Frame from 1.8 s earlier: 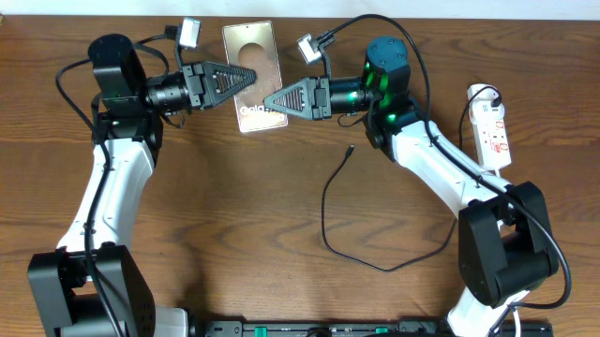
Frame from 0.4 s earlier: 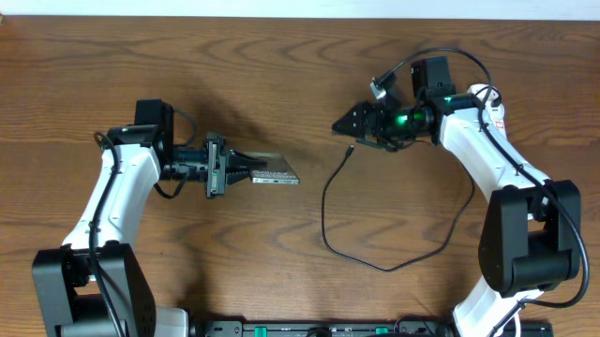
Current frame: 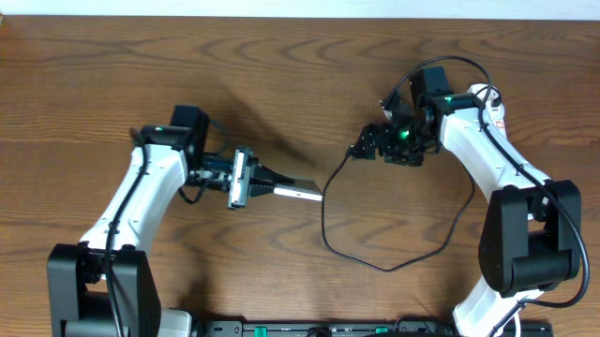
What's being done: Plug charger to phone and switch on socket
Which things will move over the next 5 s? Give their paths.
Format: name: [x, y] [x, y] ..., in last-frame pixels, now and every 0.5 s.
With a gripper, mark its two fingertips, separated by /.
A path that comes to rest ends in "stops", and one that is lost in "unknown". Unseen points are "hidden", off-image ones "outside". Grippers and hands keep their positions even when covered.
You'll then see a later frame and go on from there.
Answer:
Galaxy smartphone: [294, 189] [303, 195] [308, 197] [310, 197] [287, 172] [257, 139] [243, 127] [240, 130] [239, 134] [239, 134] [239, 129]
robot's left gripper: [293, 184]/[293, 183] [301, 191]/[301, 190] [301, 192]/[301, 190] [300, 192]/[301, 190] [274, 178]/[275, 177] [256, 129]/[257, 128] [238, 123]/[239, 123] [237, 129]/[237, 128] stops
robot's right gripper: [353, 154]/[384, 160] [361, 163]/[399, 168] [361, 163]/[399, 168] [361, 163]/[399, 168] [361, 163]/[399, 168] [355, 148]/[387, 154] [327, 166]/[343, 167] [339, 165]/[354, 168] [349, 159]/[356, 161] [346, 160]/[353, 162] [351, 159]/[354, 160]

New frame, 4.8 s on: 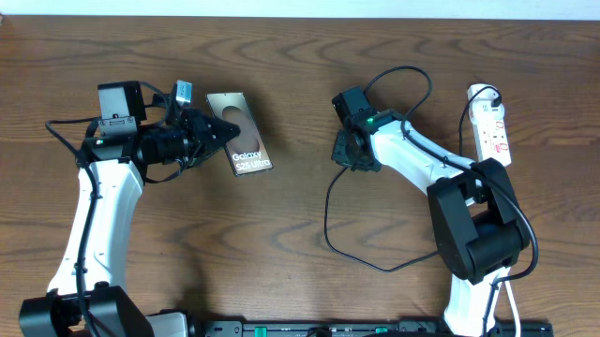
Galaxy smartphone: [239, 134] [240, 121] [241, 109] [241, 94] [243, 80] [252, 81] [253, 82] [253, 82] [249, 81] [244, 80] [244, 80]
black charging cable: [404, 212] [402, 210] [399, 209] [394, 206] [381, 200] [376, 196] [375, 195] stops
robot's left gripper: [236, 131]/[237, 130] [236, 131]/[237, 130] [240, 110]/[241, 110] [237, 93]/[237, 93] [243, 79]/[243, 78] [250, 83]/[250, 83] [250, 81]/[250, 81] [250, 82]/[250, 81] [245, 80]/[245, 80] stops
robot's right gripper: [346, 159]/[353, 161] [351, 160]/[351, 160] [328, 166]/[328, 166] [304, 168]/[304, 168] [279, 165]/[279, 165] [275, 160]/[275, 160] [275, 158]/[275, 158] [274, 159]/[274, 159] [274, 160]/[274, 160] [272, 157]/[272, 157] [272, 155]/[272, 155]

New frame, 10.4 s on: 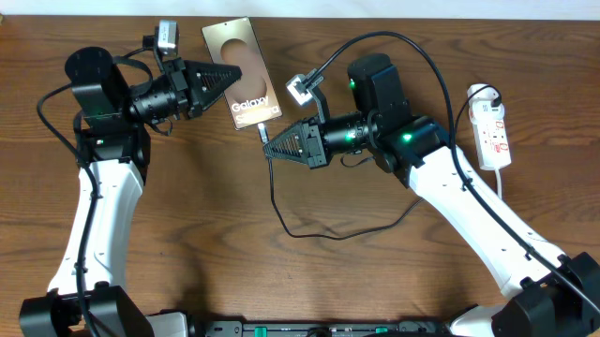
black charging cable: [368, 187] [369, 187] [368, 185] [367, 184] [367, 185] [367, 186] [368, 186] [368, 186] [369, 186] [372, 190] [388, 208]
robot's right gripper: [267, 151]/[267, 151] [267, 150]/[267, 150] [266, 146]/[266, 146] [266, 144]/[266, 144] [265, 144]/[265, 144] [265, 148]/[265, 148] [265, 148]/[265, 148] [266, 146]/[266, 146] [266, 146]/[266, 146] [272, 143]/[272, 143] [339, 179]/[339, 179]

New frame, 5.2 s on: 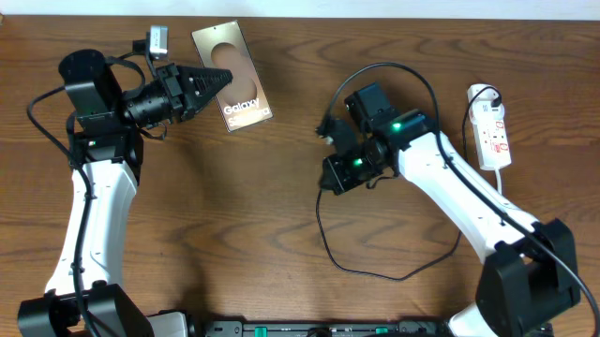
black charging cable: [397, 218] [398, 218] [399, 218] [400, 217] [401, 217] [388, 210] [378, 196] stops
robot's right gripper: [318, 185]/[318, 185] [316, 172]/[333, 167] [320, 177]/[331, 176] [328, 175]/[332, 175] [327, 176]/[327, 176] [290, 178]/[290, 178] [275, 163]/[275, 163] [269, 156]/[269, 156] [269, 155]/[269, 155] [273, 152]/[273, 152] [274, 149]/[274, 149]

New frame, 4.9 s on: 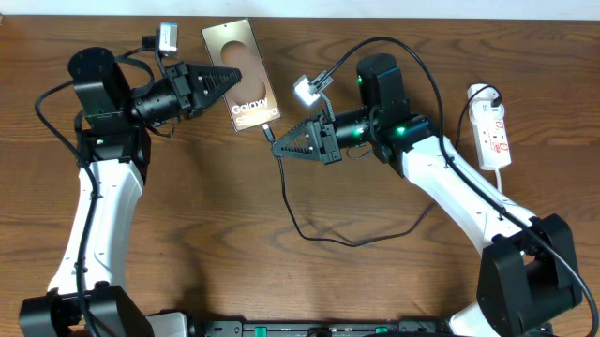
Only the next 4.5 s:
black charging cable: [377, 191] [376, 189] [376, 189] [376, 189] [377, 188] [378, 188] [378, 188] [379, 189] [376, 187] [367, 183]
robot's right gripper: [275, 150]/[275, 150] [273, 146]/[273, 146] [273, 146]/[273, 146] [273, 145]/[273, 145] [275, 143]/[275, 143] [276, 142]/[276, 142] [277, 141]/[277, 141] [279, 139]/[279, 139] [277, 140]/[277, 140] [264, 140]/[264, 140]

